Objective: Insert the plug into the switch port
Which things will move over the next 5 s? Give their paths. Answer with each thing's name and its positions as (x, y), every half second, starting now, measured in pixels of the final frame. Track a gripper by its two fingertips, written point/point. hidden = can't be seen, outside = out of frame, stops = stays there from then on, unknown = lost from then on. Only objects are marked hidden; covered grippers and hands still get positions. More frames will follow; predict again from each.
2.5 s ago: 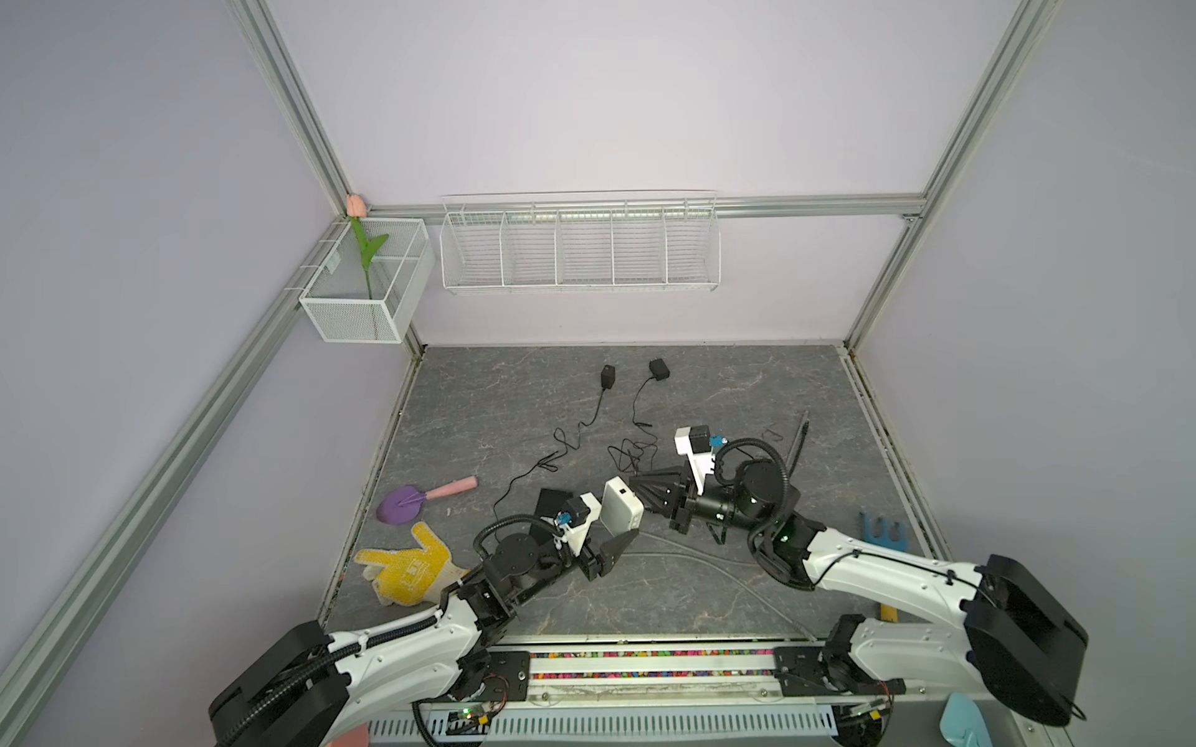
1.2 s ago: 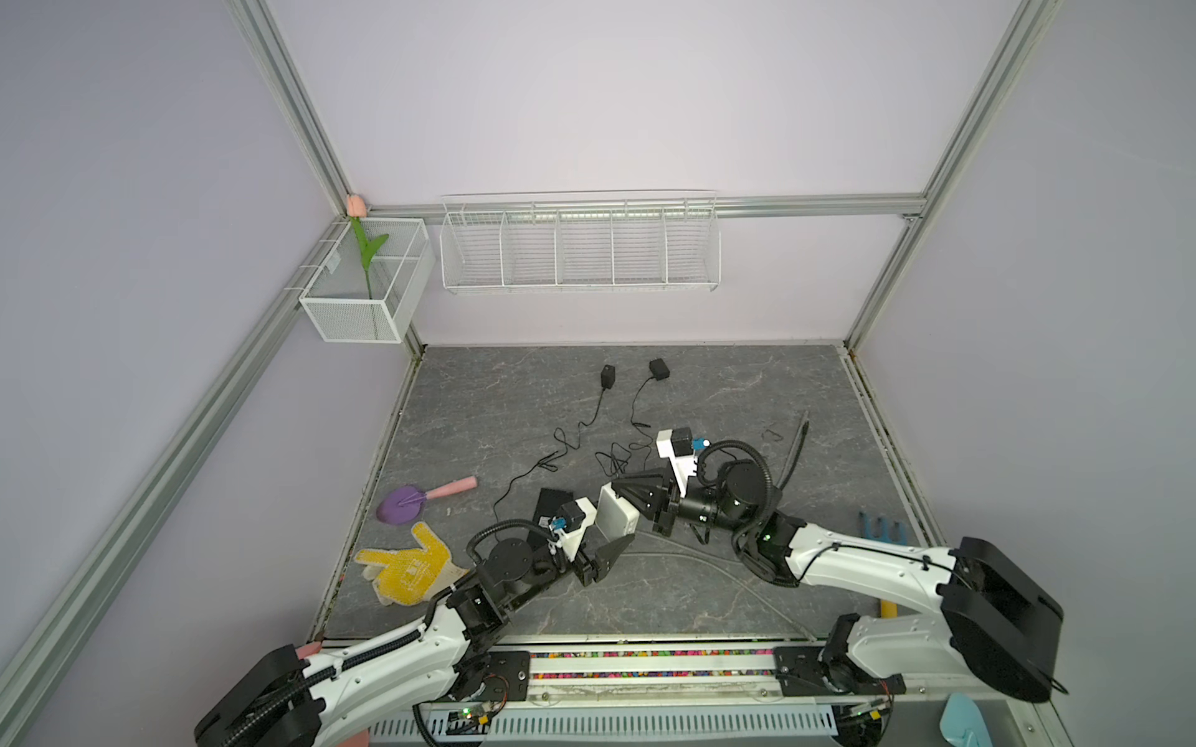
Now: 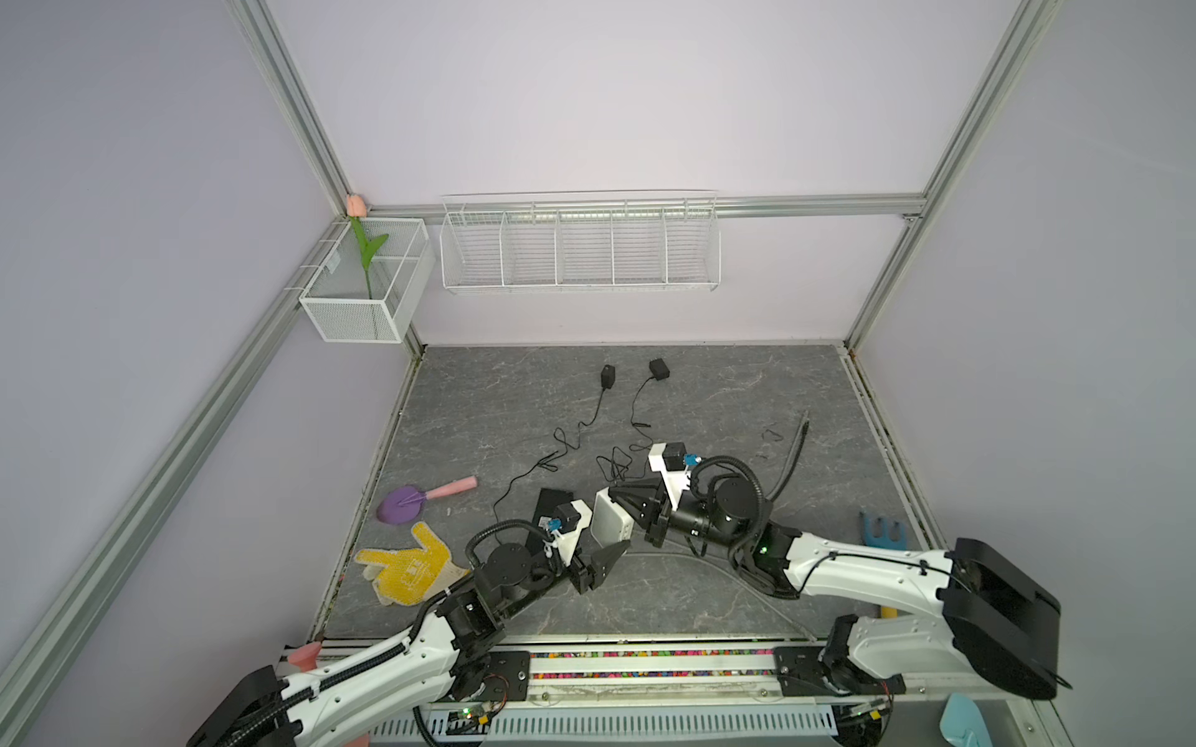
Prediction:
white network switch: (609, 519) (605, 520) (602, 521) (597, 521) (597, 522) (595, 505) (599, 465) (612, 437) (615, 413) (613, 401) (601, 436)
black power adapter with cord: (635, 424) (634, 425) (634, 426) (632, 426) (632, 426) (631, 421) (633, 412) (638, 407) stops
robot's left gripper: (601, 511)/(626, 538) (597, 511)/(622, 538) (591, 512)/(617, 538) (585, 511)/(611, 537) (585, 514)/(611, 542) (588, 506)/(614, 531) (587, 469)/(615, 486) (603, 440)/(633, 451) (611, 396)/(638, 400) (600, 419)/(626, 424) (586, 442)/(612, 448)
robot's right gripper: (608, 493)/(610, 490) (604, 494)/(606, 492) (598, 497)/(600, 494) (594, 496)/(595, 493) (598, 498)/(599, 495) (611, 494)/(618, 479) (666, 492)/(683, 474) (686, 501)/(707, 491) (671, 457)/(691, 455) (640, 438)/(659, 438) (634, 427)/(636, 427)

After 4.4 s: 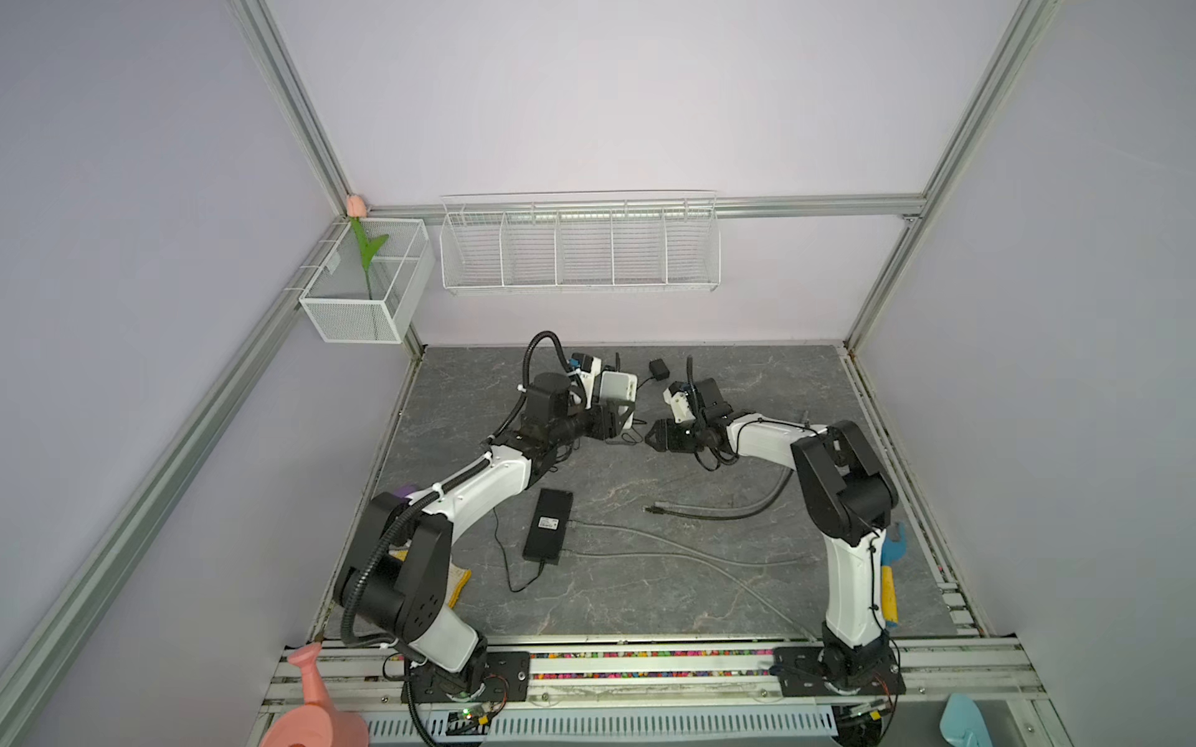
white network switch: (617, 394) (600, 430) (607, 461) (619, 456) (620, 458) (612, 471) stops
robot's left gripper: (606, 399)/(632, 404) (588, 435)/(614, 441) (595, 467)/(620, 471) (607, 462)/(633, 465) (608, 458)/(636, 459) (598, 470)/(631, 471) (592, 465)/(635, 466) (587, 459)/(619, 457) (585, 462)/(625, 460) (583, 464)/(613, 454) (575, 454)/(613, 450)
robot's right gripper: (645, 439)/(664, 440) (628, 431)/(632, 431) (653, 406)/(662, 406) (683, 420)/(703, 417) (697, 448)/(718, 438) (691, 480)/(709, 463) (679, 491)/(689, 471) (676, 505)/(682, 486) (675, 512)/(680, 494) (668, 502)/(671, 495) (668, 500)/(670, 496)

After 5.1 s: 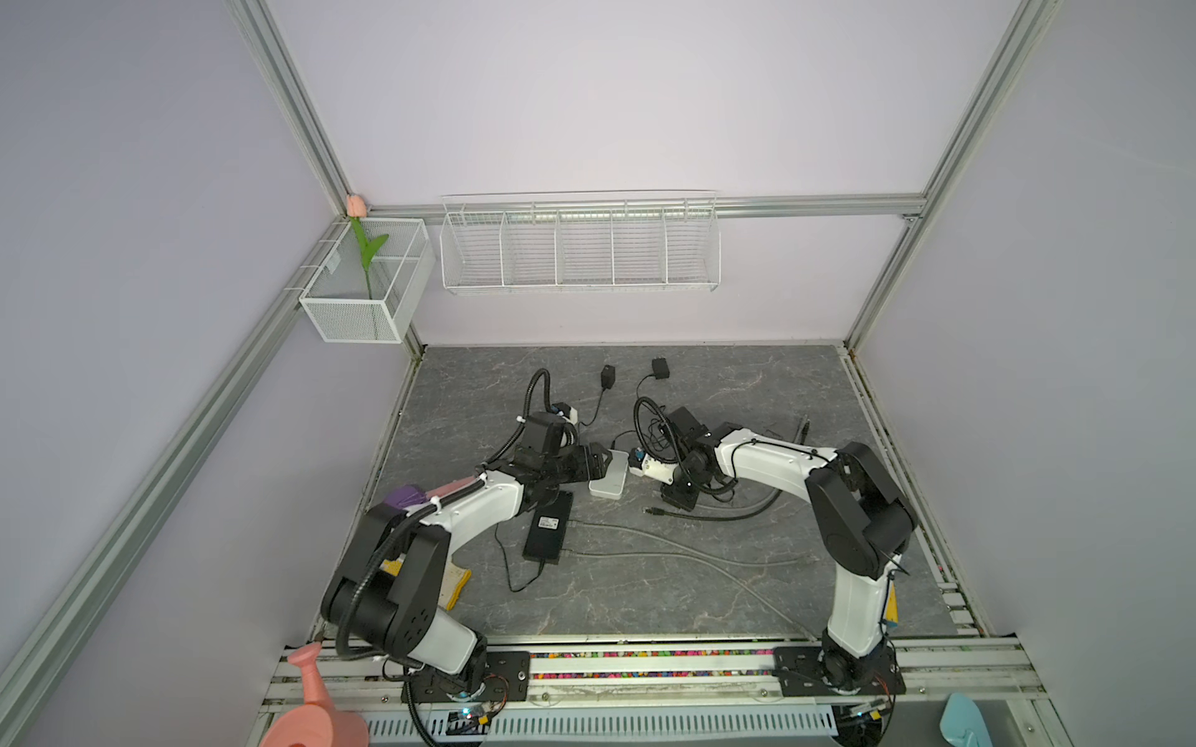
robot's left gripper: (576, 460)/(610, 456) (585, 473)/(604, 470) (594, 479)/(607, 476) (595, 479)/(607, 476) (593, 476)/(605, 474) (584, 460)/(597, 456) (593, 467)/(606, 463) (594, 469)/(606, 466) (596, 448)/(608, 444) stops
robot's right gripper: (667, 500)/(668, 496) (655, 496)/(657, 492) (646, 501)/(647, 496) (641, 496)/(643, 492) (642, 495)/(643, 490) (649, 484)/(650, 480) (642, 491)/(643, 486) (645, 489)/(647, 485) (647, 462)/(649, 458) (647, 465)/(648, 460) (645, 471)/(646, 467)

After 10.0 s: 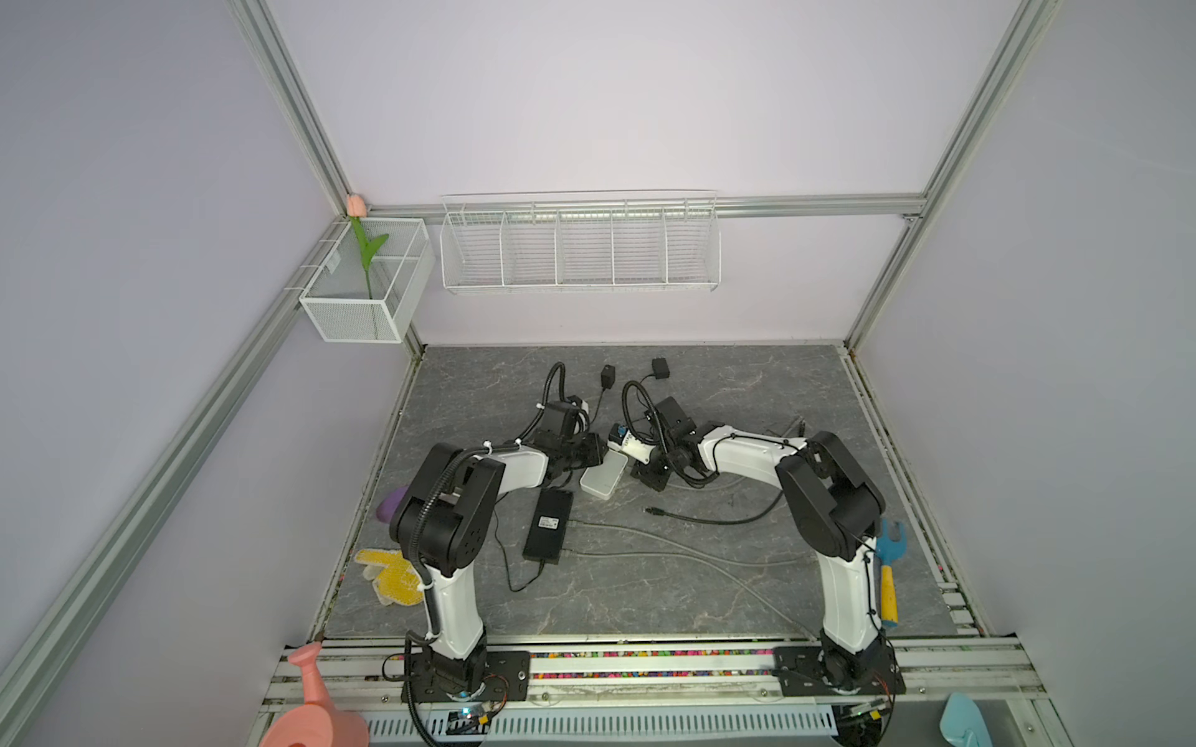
robot's left gripper: (601, 452)/(610, 451) (599, 448)/(608, 447) (604, 453)/(612, 451) (594, 470)/(606, 467) (585, 474)/(598, 471) (584, 486)/(597, 484) (607, 488)/(621, 484) (629, 490)/(640, 485) (633, 486)/(641, 482) stops
robot's right gripper: (631, 475)/(633, 471) (628, 469)/(630, 466) (632, 464)/(637, 452) (652, 469)/(658, 456) (671, 517)/(676, 504) (671, 519)/(673, 513) (666, 506)/(666, 504) (657, 496)/(658, 494) (656, 499)/(657, 497) (656, 498)/(657, 496) (661, 489)/(670, 471)

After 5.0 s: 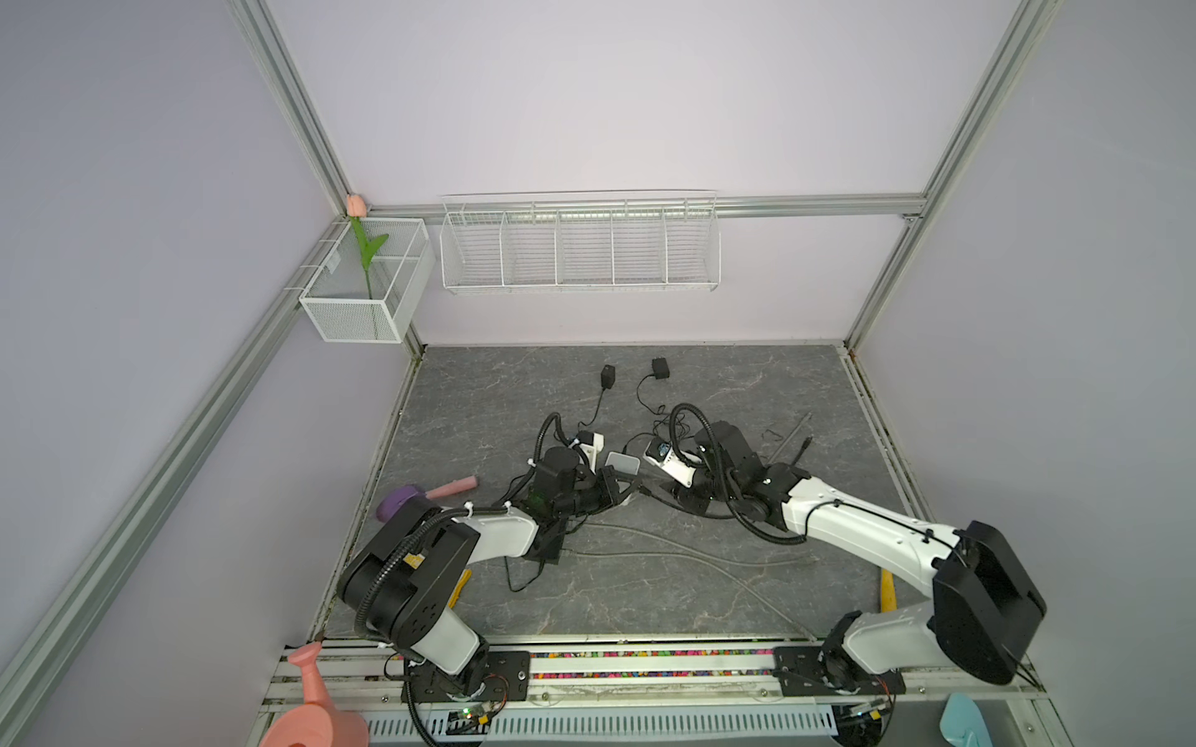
robot's left gripper: (637, 483)/(639, 482) (637, 483)/(639, 482) (637, 483)/(639, 482) (637, 483)/(639, 482) (589, 457)/(601, 451) (585, 480)/(598, 475) (595, 479)/(606, 475) (600, 478)/(609, 474) stops
robot's right gripper: (661, 488)/(670, 469) (654, 503)/(658, 490) (653, 504)/(657, 493) (654, 499)/(655, 497) (657, 500)/(658, 498) (660, 500)/(660, 498) (657, 505)/(657, 503) stops

